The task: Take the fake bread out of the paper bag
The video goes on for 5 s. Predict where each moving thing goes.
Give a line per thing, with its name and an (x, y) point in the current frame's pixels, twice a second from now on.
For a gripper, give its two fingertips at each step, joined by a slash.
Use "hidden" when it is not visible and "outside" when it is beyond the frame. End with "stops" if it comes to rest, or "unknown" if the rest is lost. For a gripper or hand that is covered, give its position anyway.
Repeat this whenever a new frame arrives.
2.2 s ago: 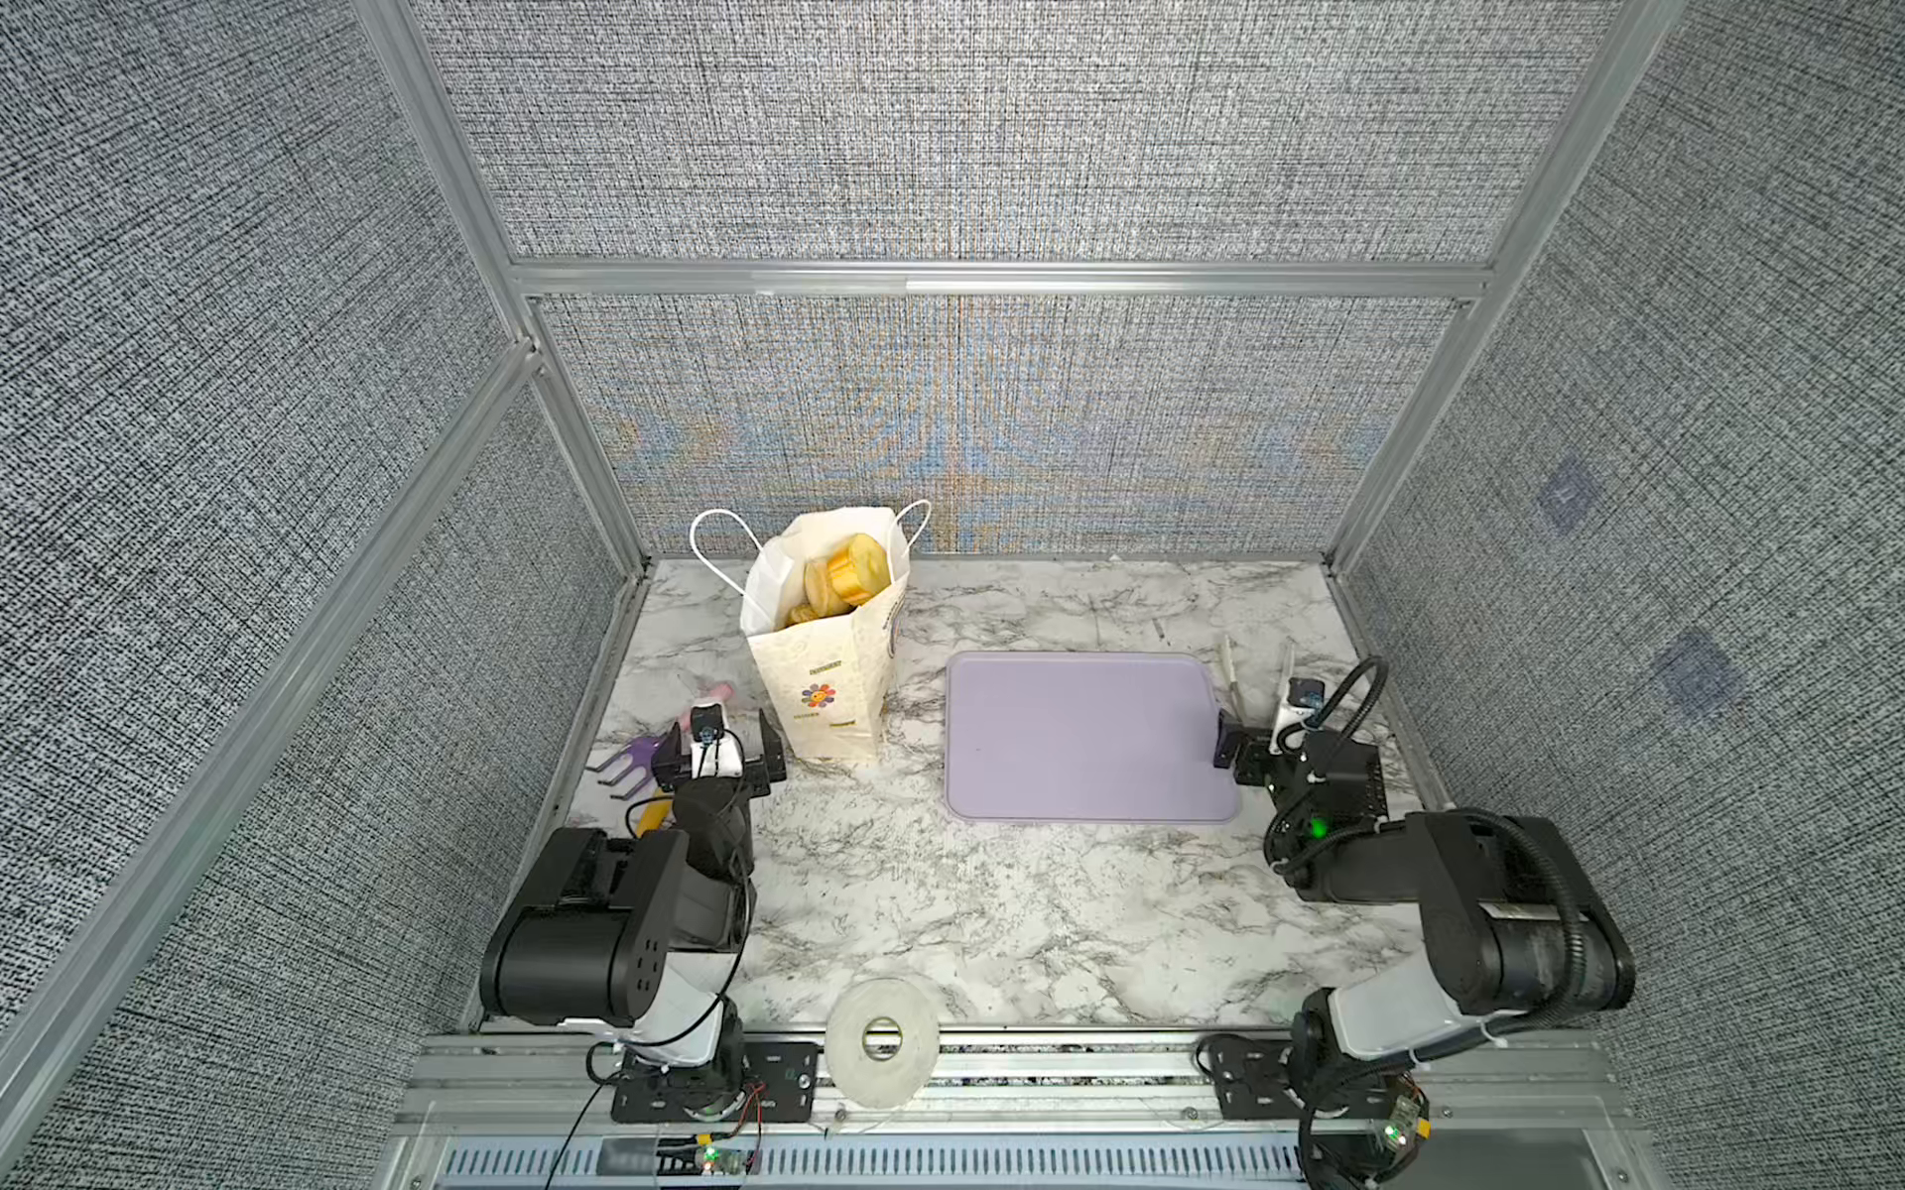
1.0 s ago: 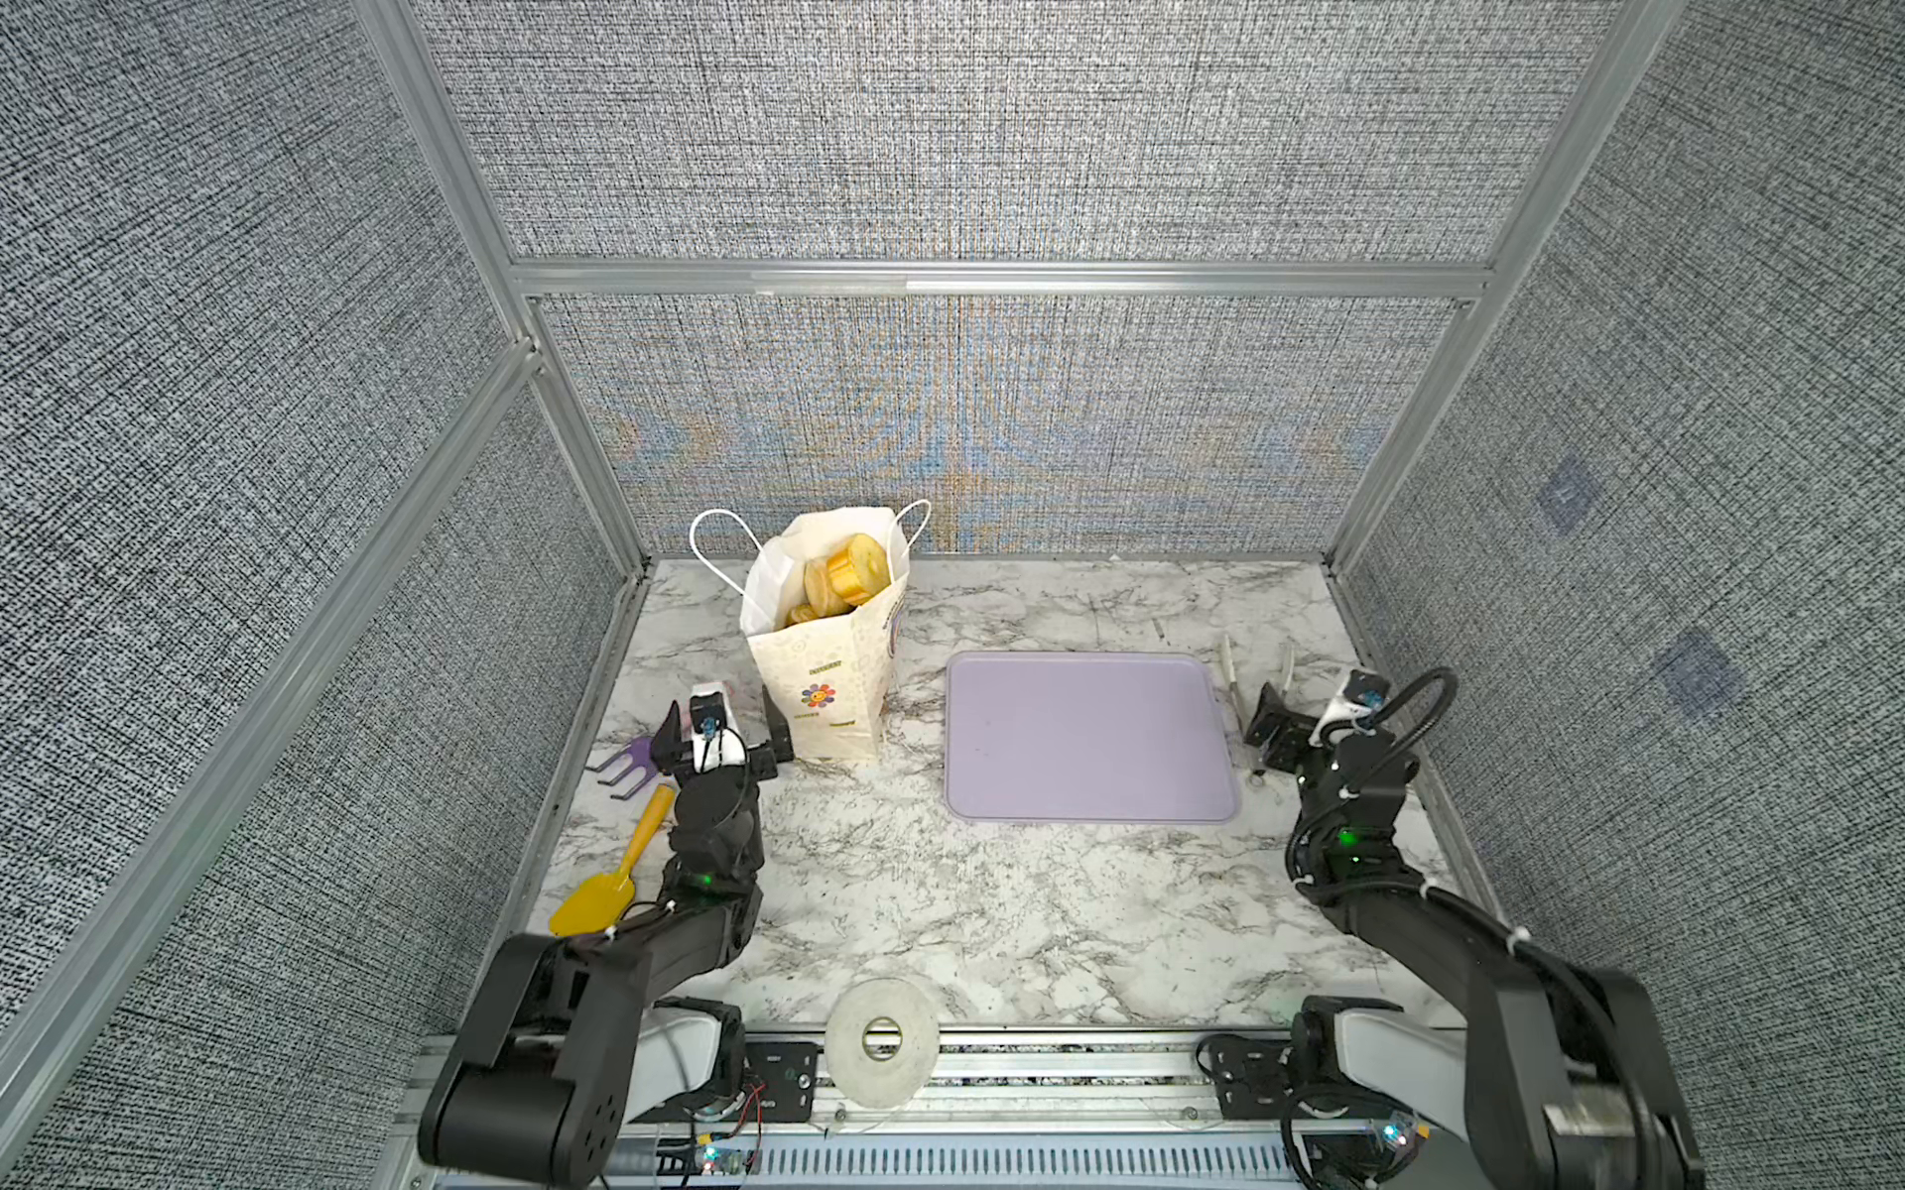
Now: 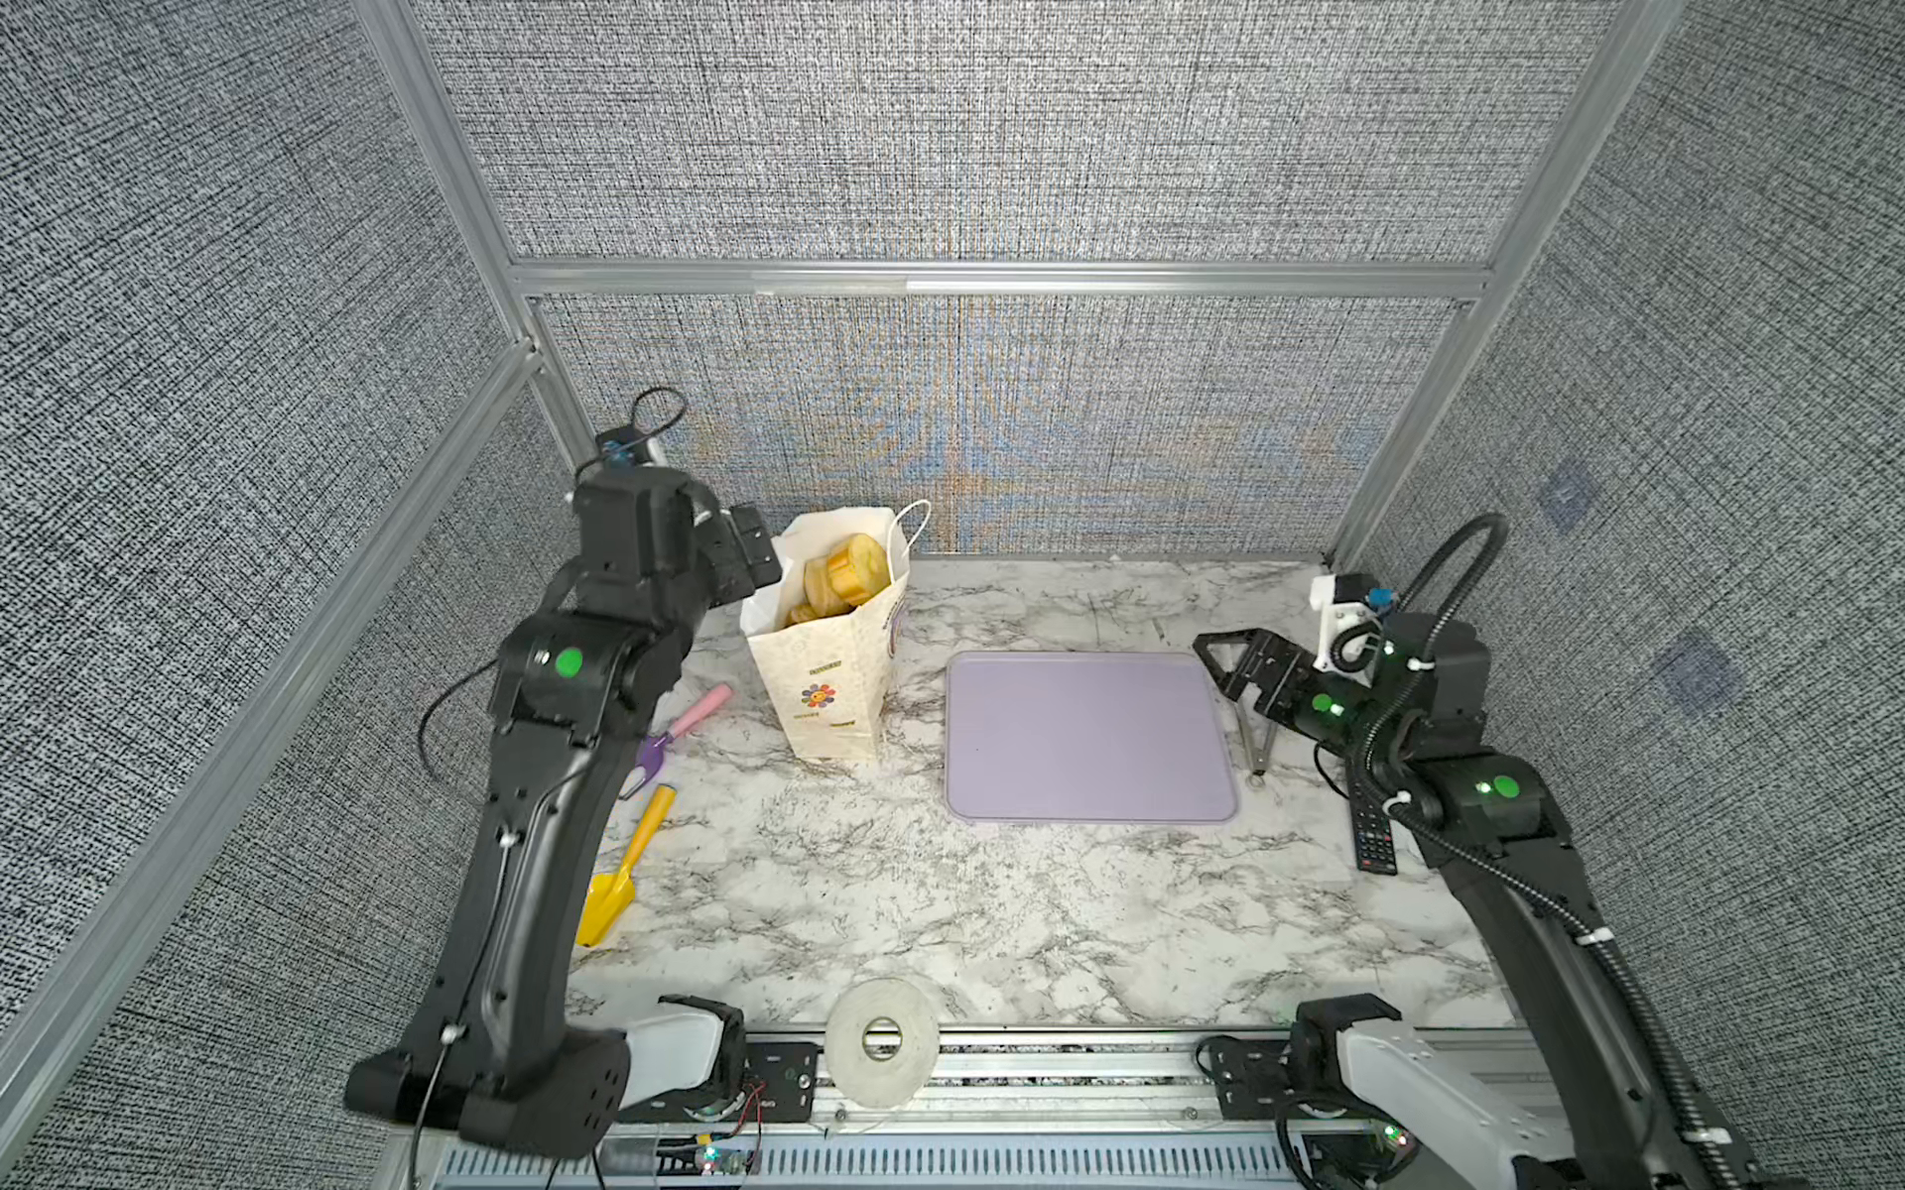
white paper bag: (828, 634) (828, 634) (828, 634) (827, 633) (824, 631) (824, 631) (820, 633) (807, 634) (838, 649) (869, 663) (862, 671)
fluted ring-shaped bread: (857, 568) (857, 568) (857, 568) (857, 568) (854, 565) (855, 568) (860, 590) (862, 645) (888, 671) (915, 697) (911, 710)
small golden bun: (804, 613) (804, 613) (804, 613) (804, 613) (804, 613) (804, 615) (807, 630) (822, 666) (839, 677) (857, 688) hidden
oval brown bread roll: (822, 586) (822, 586) (822, 586) (821, 585) (819, 583) (820, 584) (824, 591) (830, 605) (860, 625) (890, 645) (889, 666)
left gripper: (750, 559)/(774, 571) (753, 586)/(774, 601) (758, 598)/(778, 613) (757, 591)/(775, 605) (764, 588)/(782, 599) (774, 595)/(788, 603) (776, 589)/(787, 595) (789, 572)/(798, 578) (823, 604)/(832, 610) (856, 636)/(865, 642) (862, 665)/(871, 671)
right gripper: (1197, 640)/(1229, 693) (1155, 654)/(1188, 702) (1148, 673)/(1179, 718) (1146, 688)/(1175, 730) (1147, 705)/(1170, 747) (1149, 706)/(1170, 748) (1148, 711)/(1170, 753) (1134, 713)/(1159, 754) (1075, 721)/(1106, 762) (1015, 730)/(1053, 769) (961, 747)/(993, 782)

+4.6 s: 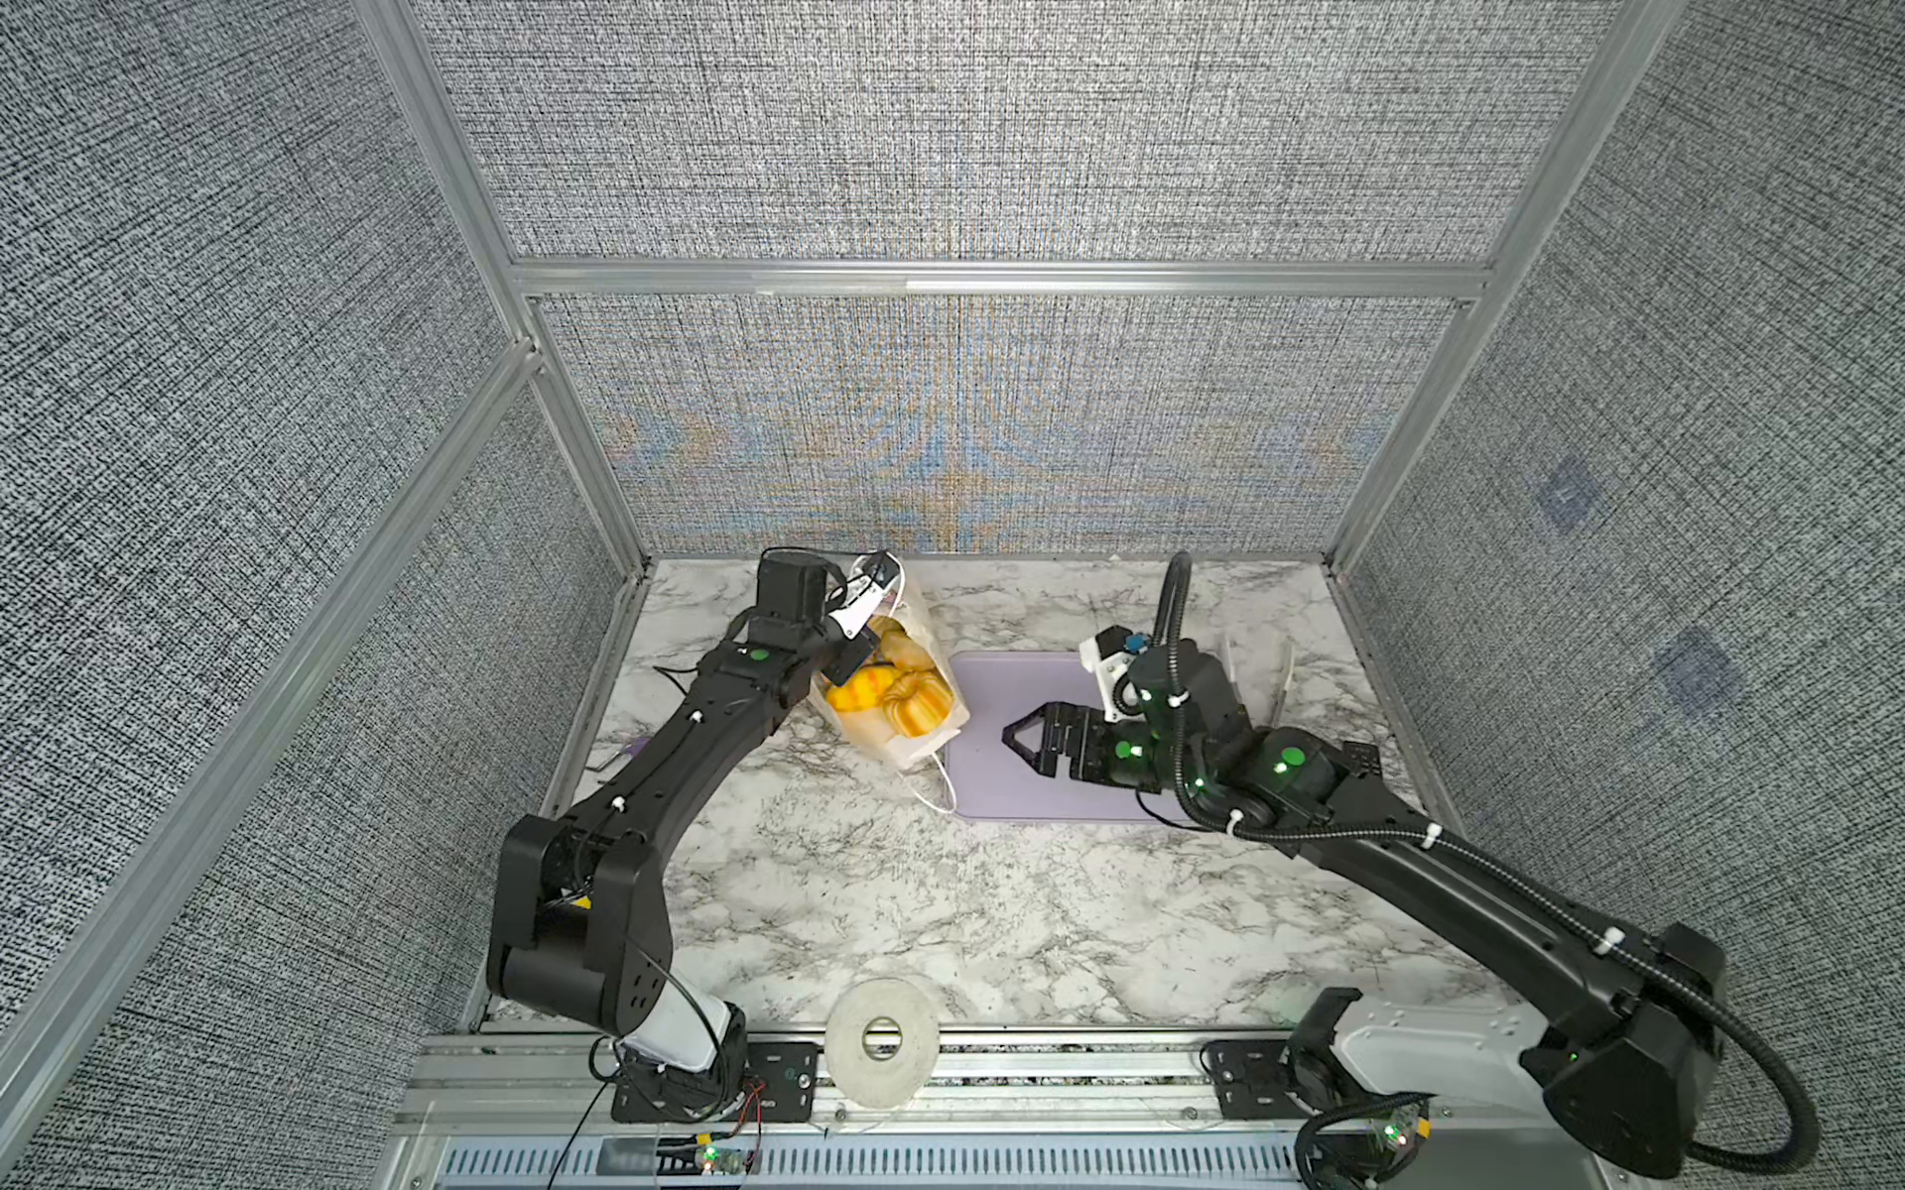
oval brown bread roll: (896, 649) (887, 671) (878, 693) stops
left gripper: (863, 643)/(872, 649) (862, 671)/(871, 677) (860, 699)/(869, 705) stops
right gripper: (1003, 732)/(1042, 771) (951, 751)/(981, 785) (899, 771)/(920, 800) (890, 750)/(898, 777) (891, 734)/(889, 761) (893, 729)/(888, 754) (907, 732)/(906, 758) (941, 739)/(945, 772) (975, 747)/(984, 786) (1200, 738)/(1185, 791) (1241, 726)/(1253, 765)

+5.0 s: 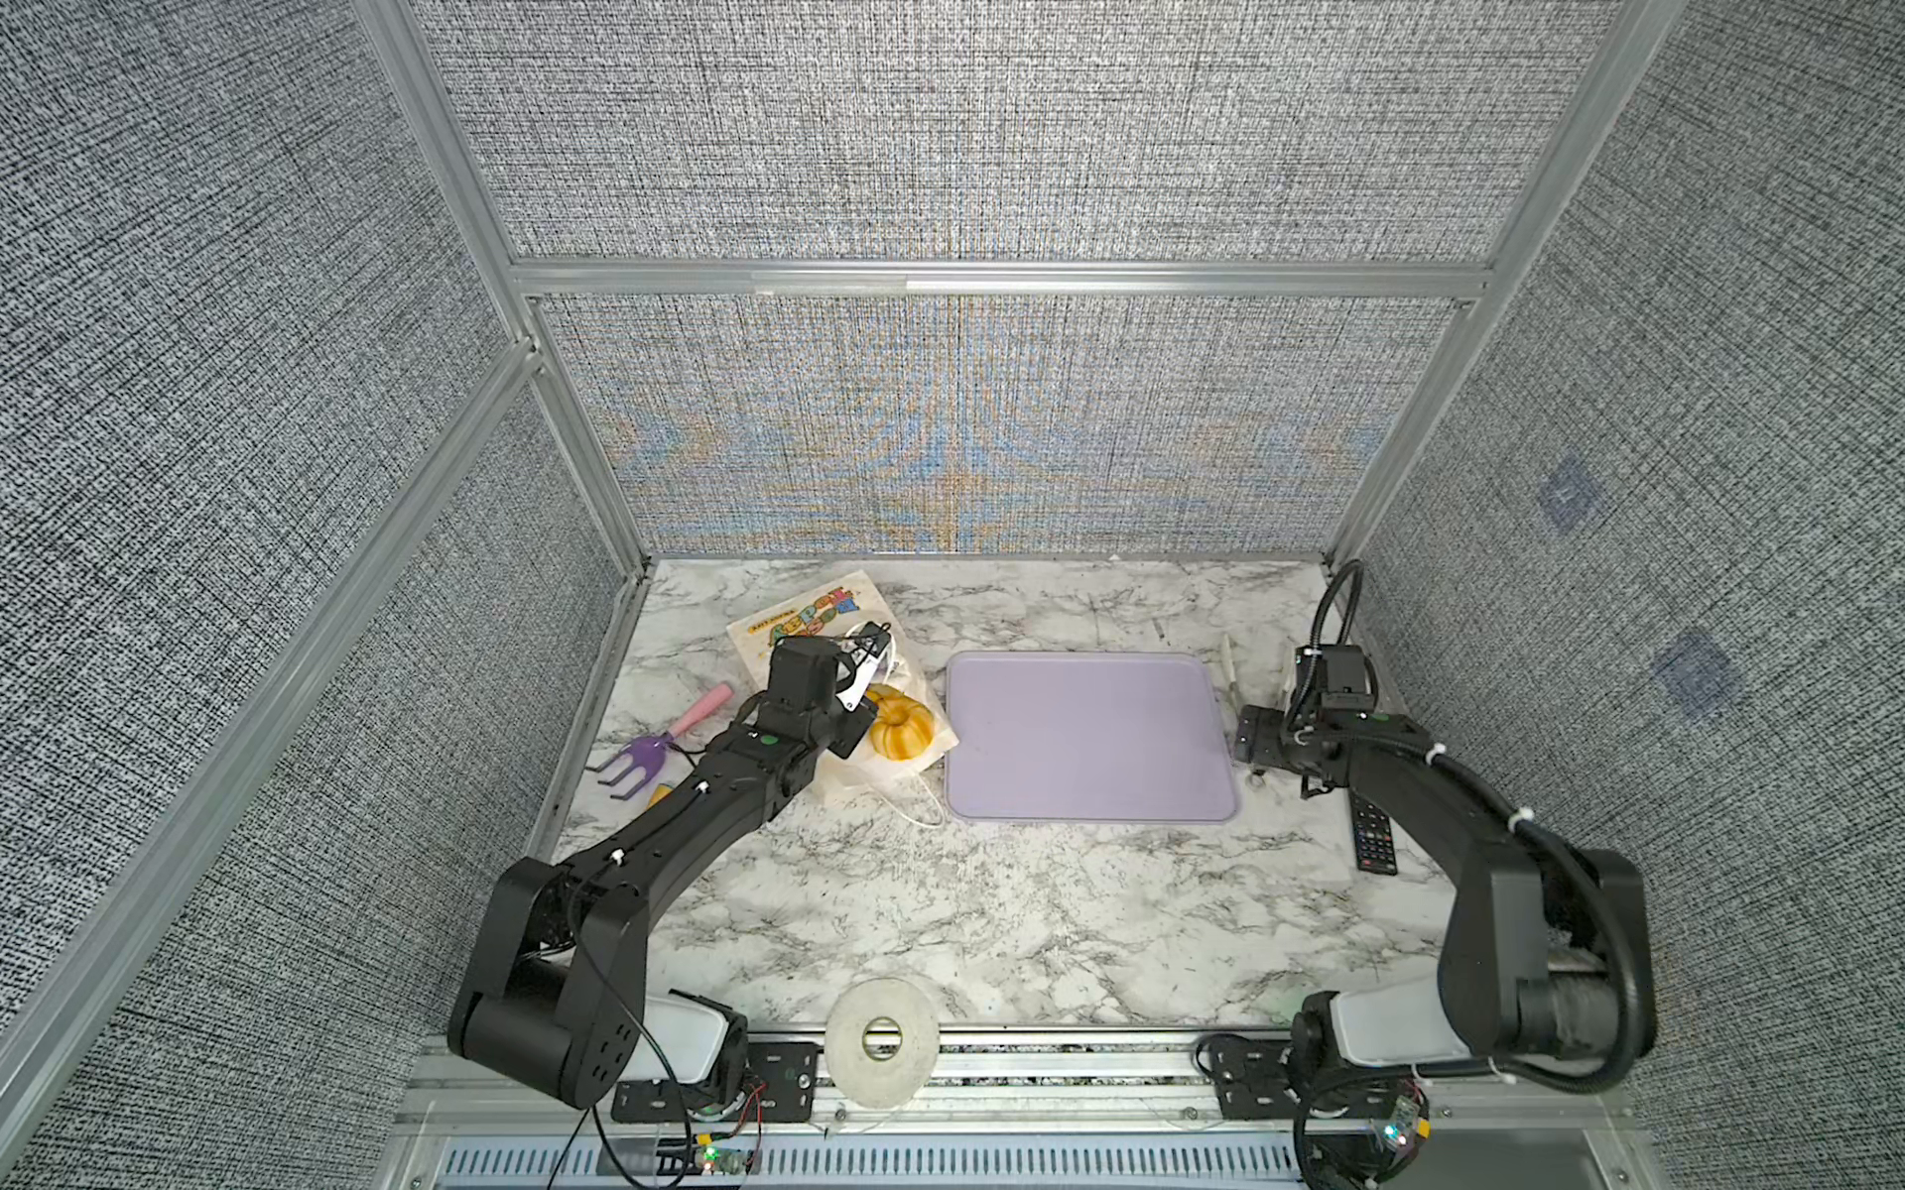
metal tongs with white tips: (1256, 705) (1256, 705) (1258, 705) (1259, 705) (1260, 704) (1273, 689) (1289, 687) (1277, 690) (1157, 762) (985, 785) (964, 762)
right gripper: (1241, 726)/(1253, 765) (1229, 744)/(1274, 765) (1241, 744)/(1280, 757) (1245, 741)/(1282, 752) (1244, 737)/(1279, 747) (1261, 715)/(1286, 721) (1270, 706)/(1294, 716) (1266, 705)/(1285, 698) (1163, 784)/(1178, 769) (1000, 806)/(1012, 791) (973, 779)/(989, 762)

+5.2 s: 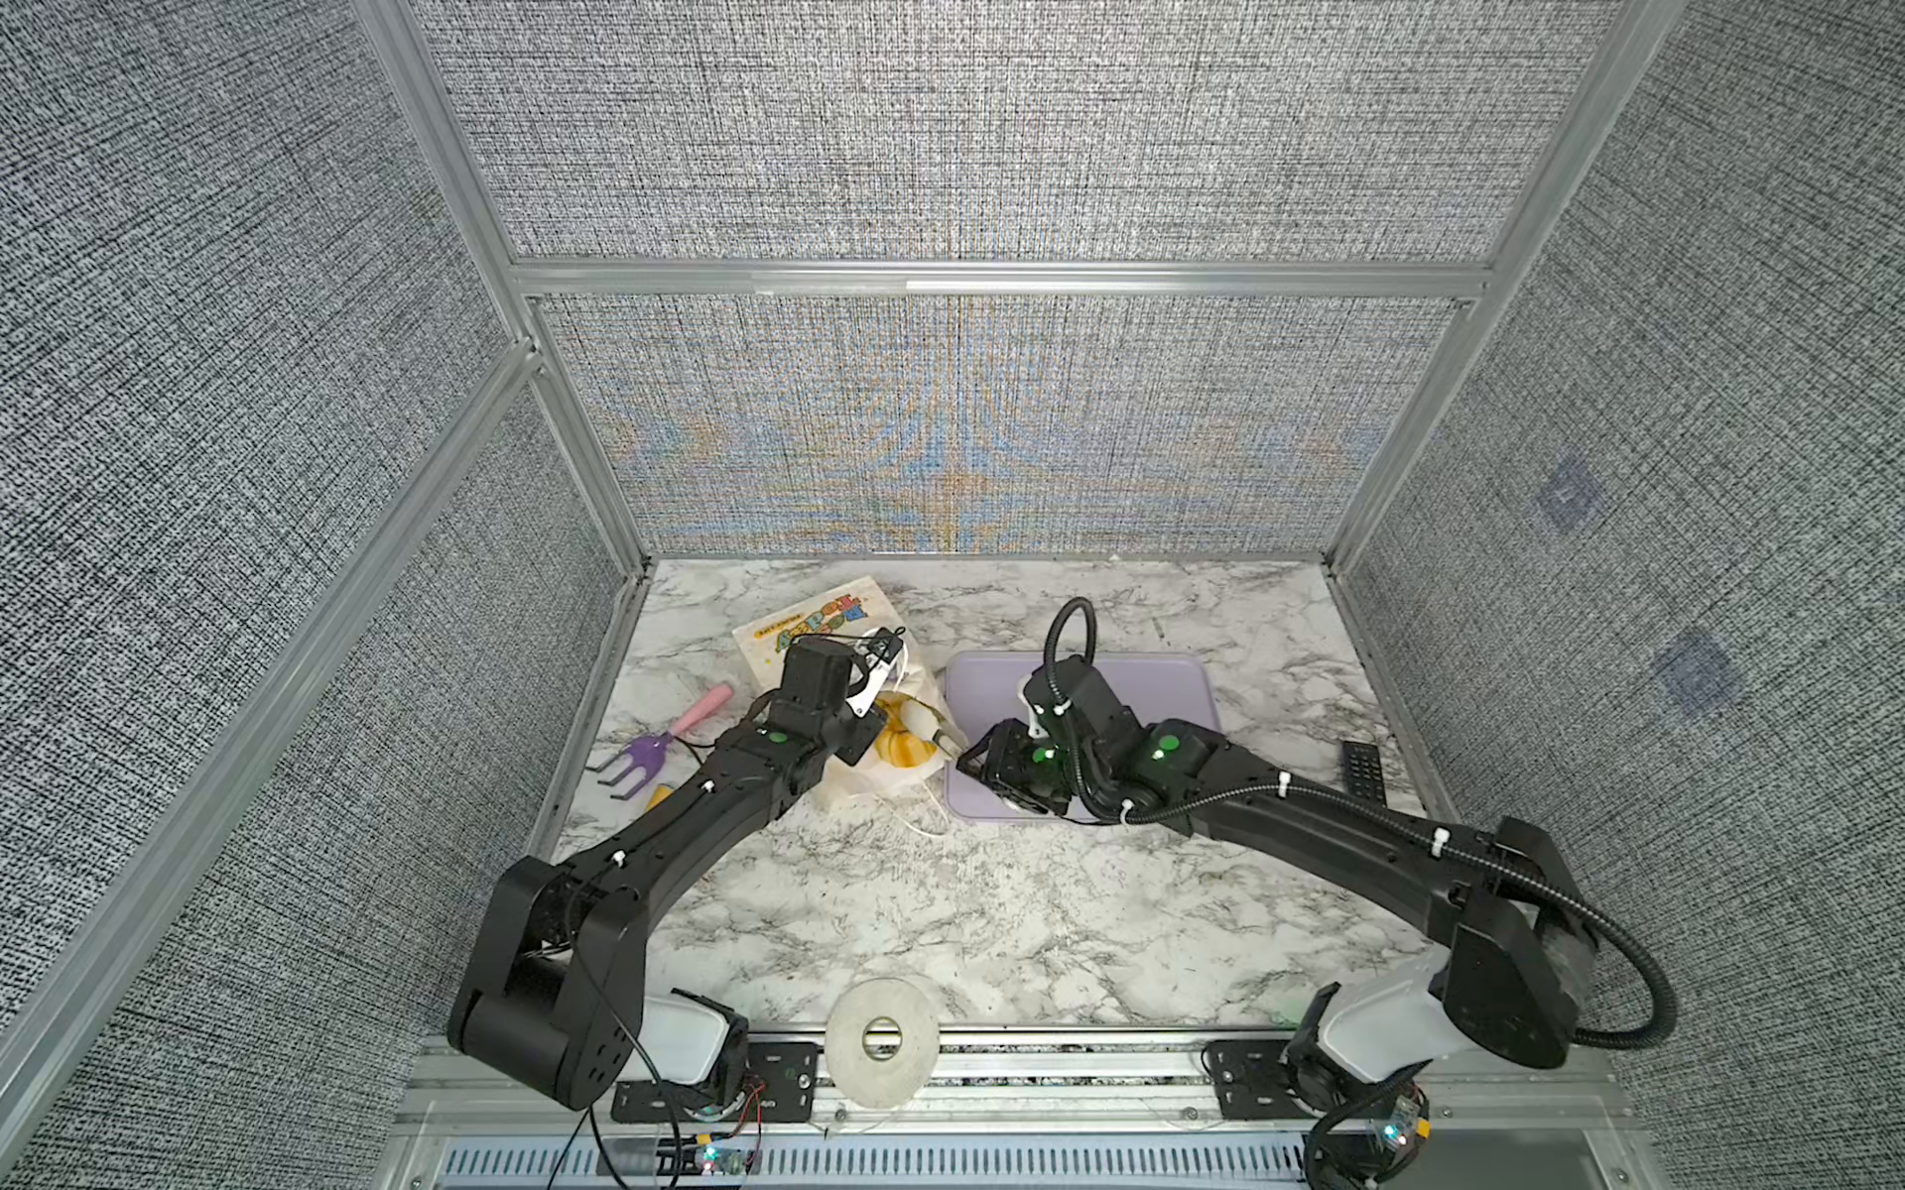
fluted ring-shaped bread: (905, 732) (905, 732) (905, 735) (897, 746) (889, 758) (876, 765) (883, 778) (932, 812) (1057, 708) (1000, 690) (1002, 701)
metal tongs with white tips: (956, 753) (947, 747) (941, 750) (941, 759) (941, 768) (938, 775) (958, 794) (1018, 839) (1134, 744) (1075, 702) (1070, 700)
right gripper: (961, 768)/(979, 750) (949, 765)/(967, 747) (941, 771)/(956, 750) (940, 779)/(953, 758) (938, 787)/(951, 766) (938, 791)/(949, 772) (962, 809)/(974, 791) (1024, 854)/(1036, 836) (1125, 759)/(1140, 741) (1063, 711)/(1075, 693) (1056, 709)/(1068, 689)

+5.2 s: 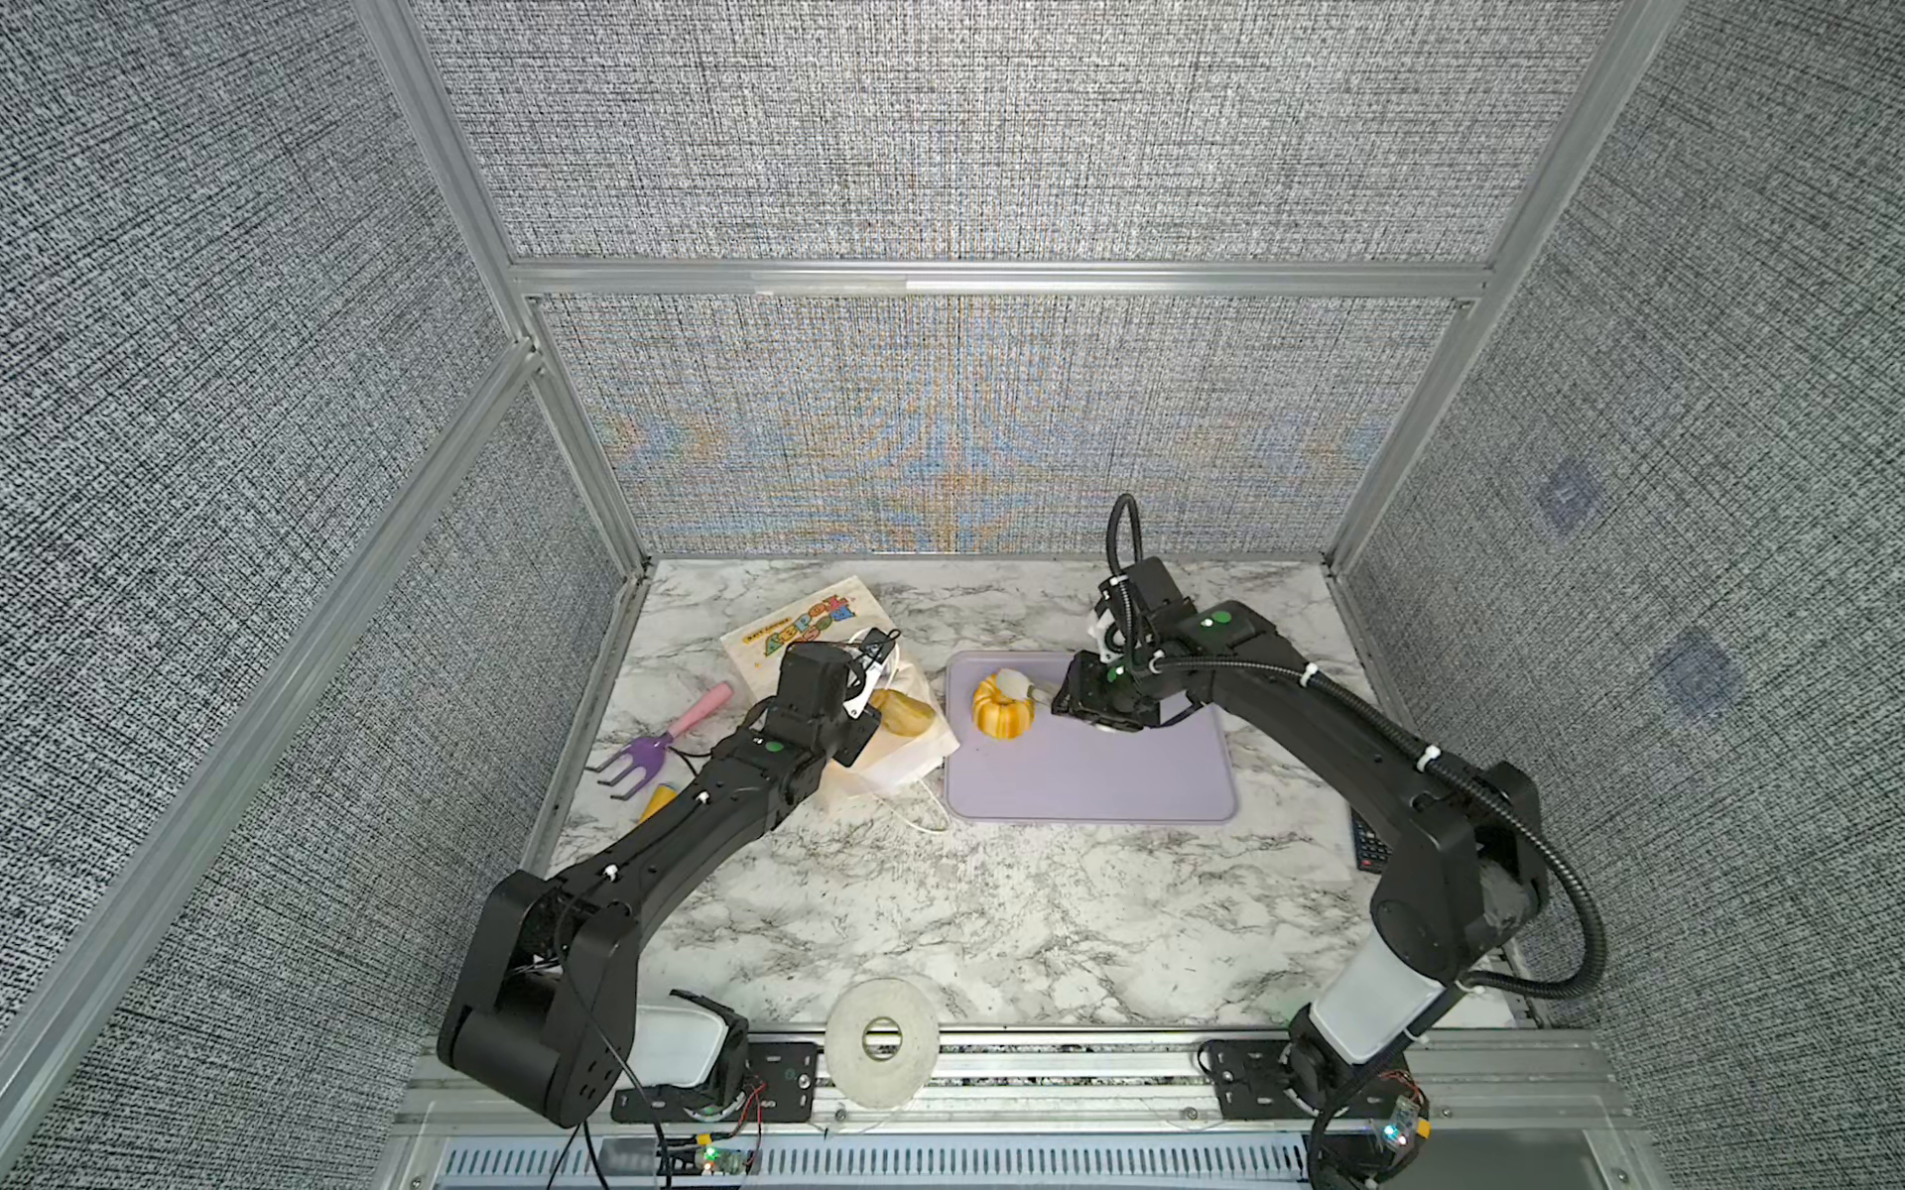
small golden bun: hidden hidden hidden hidden hidden hidden hidden hidden (851, 753) (900, 764) (975, 749)
metal tongs with white tips: (1069, 699) (1086, 705) (1027, 739) (968, 773) (935, 775) (910, 764) (891, 756) (882, 753) (902, 776) (954, 795) (1034, 798)
right gripper: (1054, 708)/(1066, 687) (1077, 717)/(1089, 696) (1029, 760)/(1045, 741) (980, 804)/(1000, 785) (956, 806)/(976, 788) (930, 796)/(951, 778) (908, 792)/(929, 774) (897, 786)/(916, 771) (917, 803)/(935, 788) (969, 822)/(985, 807) (1048, 829)/(1064, 816)

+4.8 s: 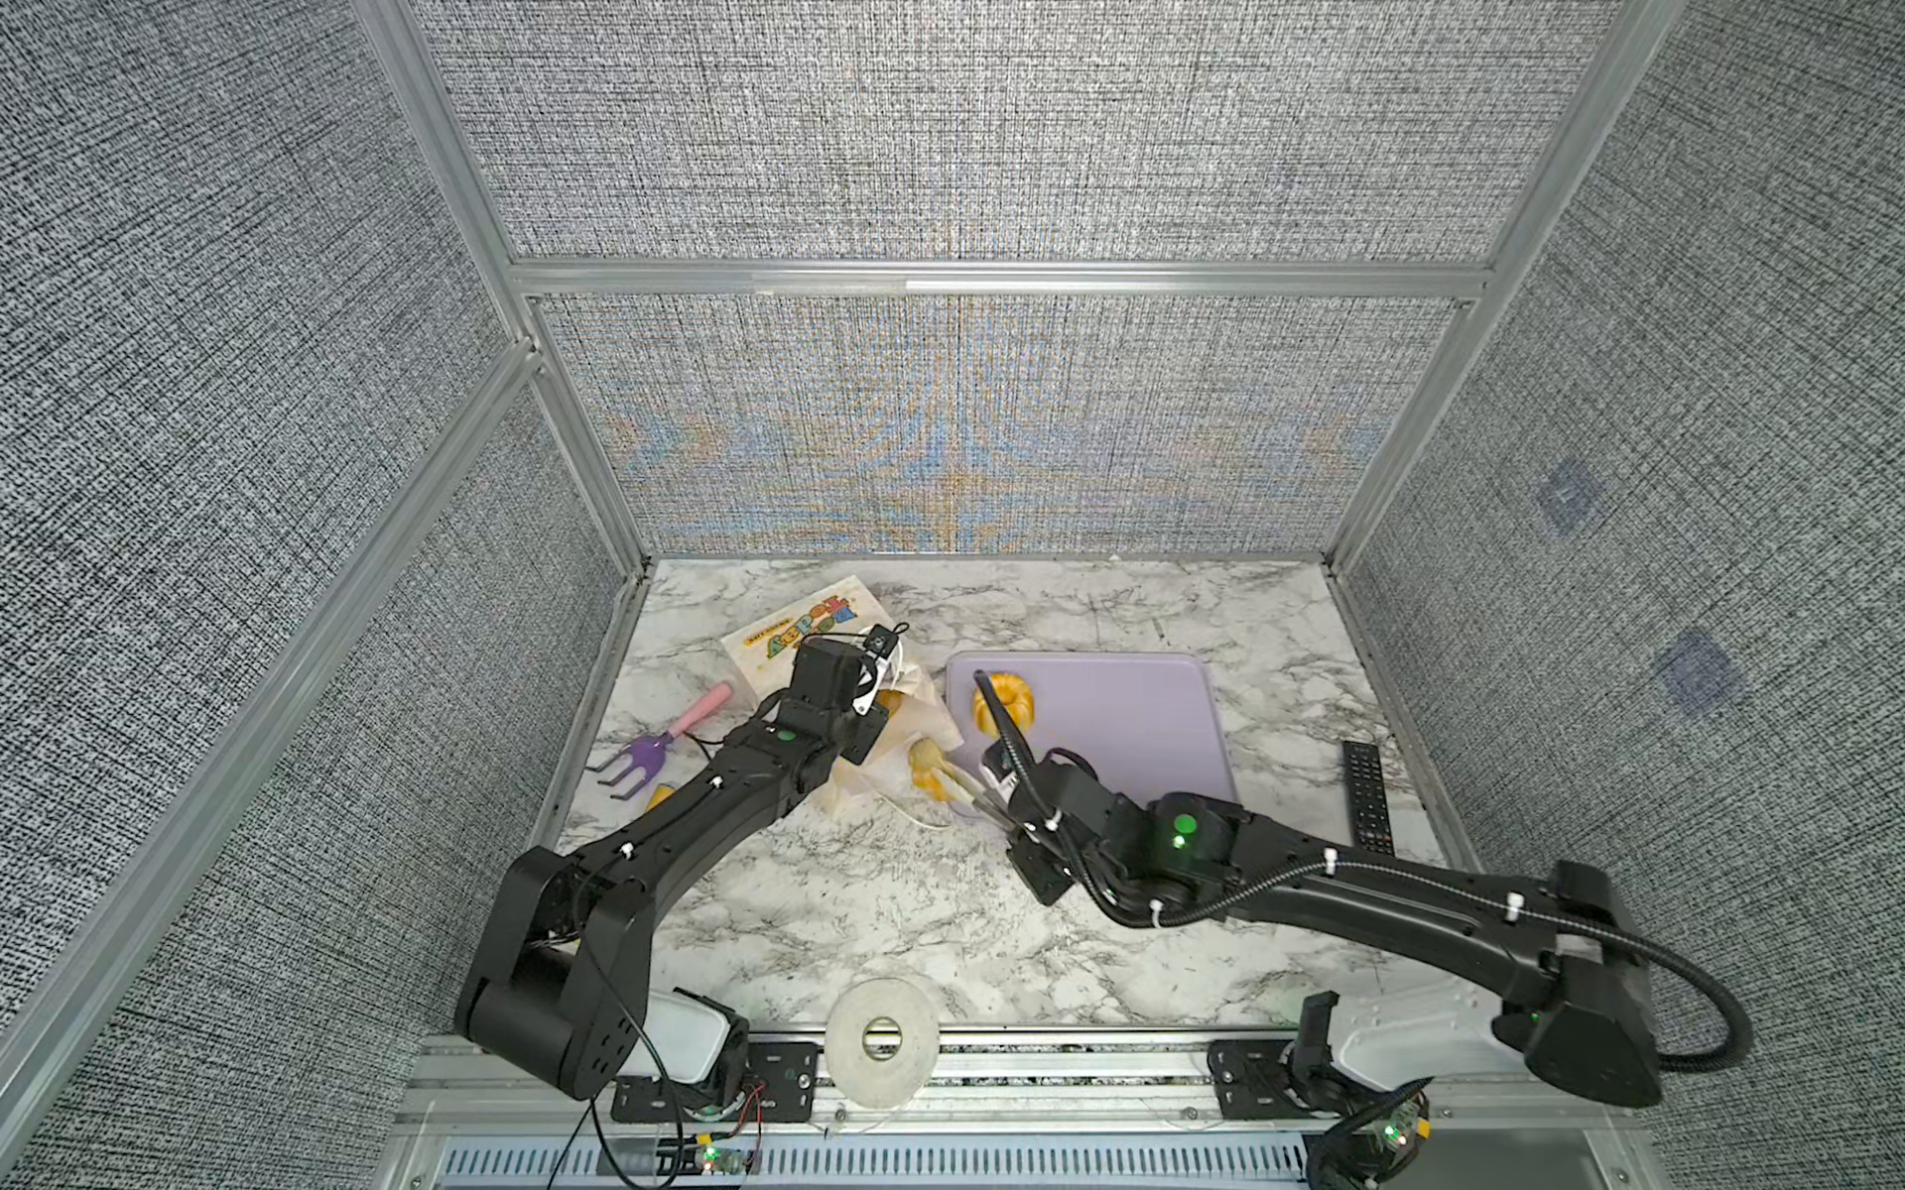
small golden bun: (929, 771) (1045, 717) (1072, 672) (1051, 693) (1081, 708) (1060, 714) stops
metal tongs with white tips: (985, 806) (1107, 785) (1134, 741) (1119, 753) (1119, 753) (1095, 824) (1095, 824) (1095, 824) (1092, 824) (1081, 815) (1077, 815)
right gripper: (1000, 833)/(1015, 818) (1119, 824)/(1137, 812) (1131, 762)/(1146, 750) (1113, 768)/(1128, 756) (1122, 768)/(1137, 756) (1146, 773)/(1179, 806) (1092, 848)/(1125, 818) (1086, 875)/(1128, 866) (1081, 860)/(1119, 851) (1077, 839)/(1104, 827) (1077, 833)/(1095, 818)

